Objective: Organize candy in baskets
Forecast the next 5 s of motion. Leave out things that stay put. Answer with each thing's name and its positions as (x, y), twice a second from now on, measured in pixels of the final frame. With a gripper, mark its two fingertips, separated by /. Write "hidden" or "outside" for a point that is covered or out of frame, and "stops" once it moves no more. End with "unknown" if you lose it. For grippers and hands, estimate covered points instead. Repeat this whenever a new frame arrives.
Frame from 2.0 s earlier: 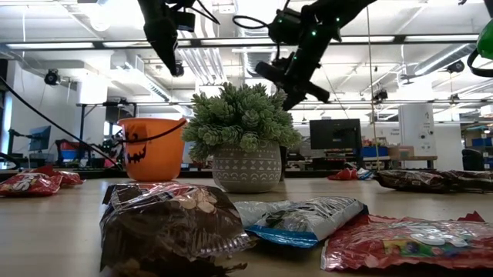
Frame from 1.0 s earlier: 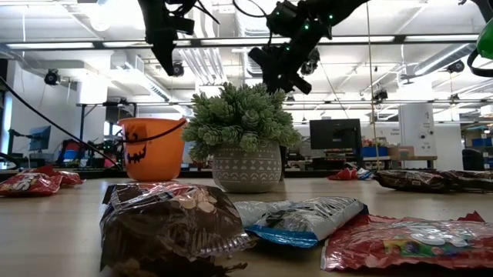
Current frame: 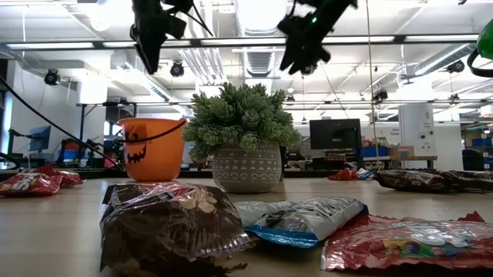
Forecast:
brown candy packet with almond picture: (174, 229) (174, 229) (174, 229) (174, 229) (174, 229) (174, 229) (174, 229) (174, 229) (174, 229) (174, 229) (152, 224)
robot's left gripper: (151, 74)/(154, 72) (161, 61)/(159, 52) (167, 23)/(153, 7) outside (206, 32)/(180, 20) (211, 58)/(177, 46) (203, 61)/(156, 46) (206, 95)/(151, 83) (205, 113)/(132, 100) (190, 163)/(110, 161) (181, 197)/(96, 201)
robot's right gripper: (281, 71)/(289, 75) (289, 46)/(297, 52) (298, 52)/(306, 58) (298, 33)/(306, 44) (309, 18)/(317, 30) (322, 22)/(330, 33) stops

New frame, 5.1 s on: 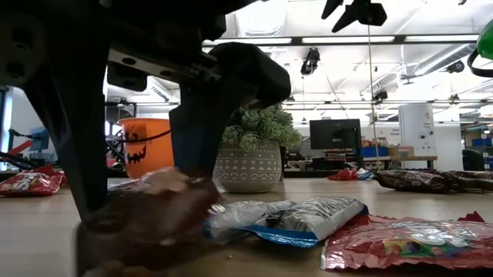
brown candy packet with almond picture: (146, 223) (158, 191) (145, 100) (202, 2) (242, 11) (248, 22) (248, 14) (248, 8) (247, 8) (250, 7) (255, 7)
robot's left gripper: (180, 204)/(96, 209) (143, 207)/(137, 208) (106, 100)/(106, 100) outside (234, 13)/(234, 13) (237, 43)/(237, 43) (234, 32)/(234, 32) (244, 17)/(244, 17) stops
robot's right gripper: (323, 20)/(332, 32) (323, 20)/(332, 32) (324, 14)/(331, 27) (339, 13)/(344, 27) (338, 11)/(342, 25) (335, 14)/(337, 28) outside/(305, 10) outside/(283, 14) outside/(266, 0) (254, 2)/(257, 18) (251, 6)/(251, 8)

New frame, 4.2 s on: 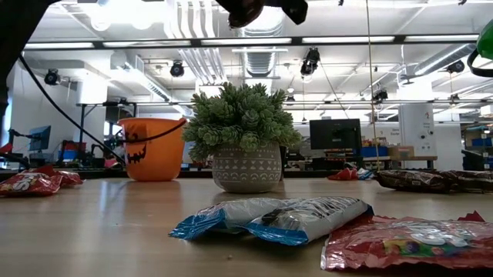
brown candy packet with almond picture: (246, 8) (252, 7) (257, 7) (262, 6) (273, 9) (282, 11) hidden hidden hidden hidden hidden
robot's left gripper: (242, 18)/(242, 18) (244, 18)/(244, 18) (244, 21)/(243, 20) (248, 21)/(246, 19) (255, 16)/(253, 15) (245, 24)/(243, 21) (244, 24)/(242, 21) (242, 26)/(240, 23) (243, 26)/(240, 23) (243, 26)/(240, 23) (238, 29)/(235, 25)
robot's right gripper: outside/(259, 2) outside/(253, 14) (251, 3)/(252, 4) (270, 0)/(270, 1) outside (293, 1)/(293, 1) outside outside outside outside outside

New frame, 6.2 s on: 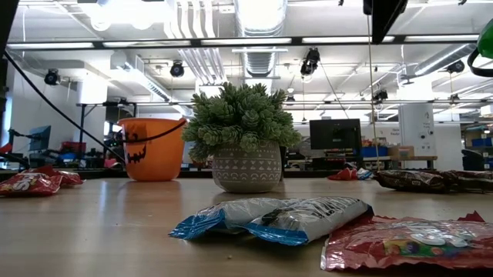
dark brown candy packet: (412, 181) (412, 181) (412, 181) (412, 181) (412, 181) (413, 181) (419, 180) (405, 144) (402, 67) (459, 1) hidden
robot's right gripper: (374, 29)/(373, 40) (367, 43)/(365, 50) (357, 64)/(357, 66) (377, 86)/(378, 94) (387, 131)/(392, 134) (396, 158)/(402, 160) (402, 178)/(408, 180) (396, 161)/(396, 162) (364, 40)/(365, 42) outside outside

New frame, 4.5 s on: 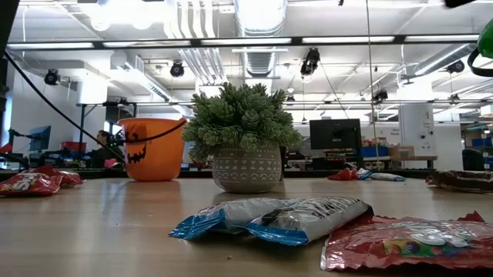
robot's left gripper: outside (200, 1)/outside (200, 2)/outside outside (128, 28)/(130, 15) (60, 14)/outside outside outside outside outside outside

